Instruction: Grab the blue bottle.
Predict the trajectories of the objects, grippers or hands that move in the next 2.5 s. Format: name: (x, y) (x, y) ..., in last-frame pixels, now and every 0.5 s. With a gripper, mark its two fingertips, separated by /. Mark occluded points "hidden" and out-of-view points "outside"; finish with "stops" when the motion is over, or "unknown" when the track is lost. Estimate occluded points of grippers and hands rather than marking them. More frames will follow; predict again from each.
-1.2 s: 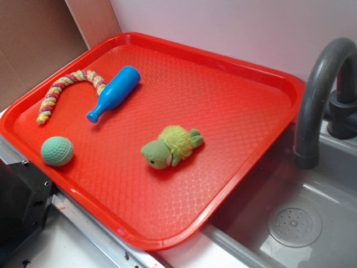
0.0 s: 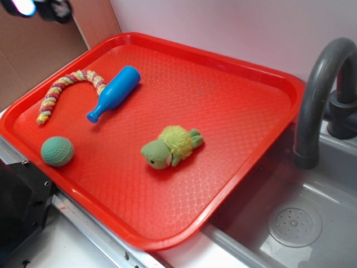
blue plastic bottle: (116, 92) (116, 92) (116, 92) (113, 92) (108, 92) (104, 92)
robot's right gripper: (32, 19)/(61, 24) (76, 34)/(104, 39) (103, 59)/(128, 65) (110, 79)/(134, 84) (122, 89)/(145, 98) (119, 92)/(138, 101)

